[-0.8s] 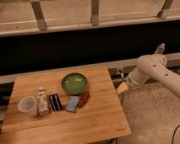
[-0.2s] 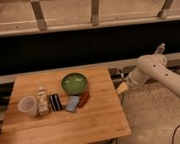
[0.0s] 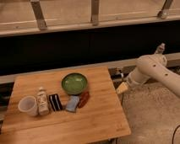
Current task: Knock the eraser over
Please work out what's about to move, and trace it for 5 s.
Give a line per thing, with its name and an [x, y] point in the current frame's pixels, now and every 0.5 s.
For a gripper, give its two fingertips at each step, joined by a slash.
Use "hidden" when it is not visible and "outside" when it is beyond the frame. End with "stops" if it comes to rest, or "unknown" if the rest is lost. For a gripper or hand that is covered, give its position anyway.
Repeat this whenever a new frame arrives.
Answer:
robot's right gripper: [117, 92]/[130, 87] [117, 92]/[130, 87] [119, 91]/[128, 88] [122, 90]/[125, 89] [112, 94]/[113, 93] [101, 95]/[102, 94] [101, 95]/[101, 95] [93, 101]/[94, 100] [90, 103]/[90, 103] [79, 108]/[79, 107] [72, 113]/[72, 112]

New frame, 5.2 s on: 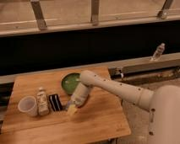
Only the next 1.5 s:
black eraser with white stripes: [55, 103] [55, 103] [55, 102] [56, 99]
robot's right gripper: [67, 115]/[68, 114] [59, 117]/[60, 116] [50, 116]/[50, 115] [43, 114]/[43, 113]

